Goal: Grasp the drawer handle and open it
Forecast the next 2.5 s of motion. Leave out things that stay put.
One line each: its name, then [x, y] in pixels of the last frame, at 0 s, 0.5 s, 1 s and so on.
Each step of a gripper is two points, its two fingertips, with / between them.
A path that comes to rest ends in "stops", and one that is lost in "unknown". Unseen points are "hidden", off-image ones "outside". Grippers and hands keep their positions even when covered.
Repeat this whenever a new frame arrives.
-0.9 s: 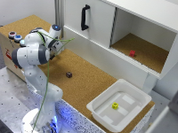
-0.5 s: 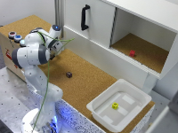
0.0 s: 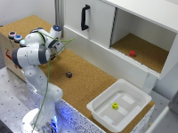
gripper: [52, 51]/[50, 49] [53, 51]/[51, 49] [55, 52]/[53, 51] [58, 54]/[56, 52] [60, 56]/[58, 54] [62, 57]/[60, 55]

